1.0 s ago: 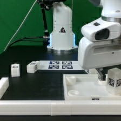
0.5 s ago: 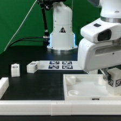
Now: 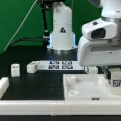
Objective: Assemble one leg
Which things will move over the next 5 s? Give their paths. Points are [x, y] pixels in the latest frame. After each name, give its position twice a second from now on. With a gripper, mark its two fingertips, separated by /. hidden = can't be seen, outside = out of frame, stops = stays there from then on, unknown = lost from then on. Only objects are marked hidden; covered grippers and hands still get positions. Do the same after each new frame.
gripper: [110, 78]/outside [112, 77]/outside [112, 76]/outside [106, 76]/outside [104, 81]/outside [109, 81]/outside [111, 80]/outside [111, 78]/[120, 82] [108, 77]/outside [106, 81]/outside [105, 84]/outside

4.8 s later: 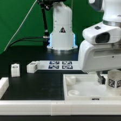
white table leg with tags: [115, 83] [114, 83] [114, 83] [116, 83] [115, 83] [115, 83] [115, 83] [115, 83] [114, 83] [110, 83] [111, 82]
white square tabletop: [94, 88] [92, 88] [93, 88] [93, 87] [93, 89] [93, 89] [93, 89] [93, 88] [92, 87] [88, 85] [90, 87]
gripper: [105, 83]/outside [108, 83]/outside [110, 82]/outside [111, 80]/outside [109, 78]/outside [107, 80]/outside [107, 84]/outside [113, 82]/outside [111, 81]/outside [104, 79]/[115, 83] [98, 77]/[117, 86]

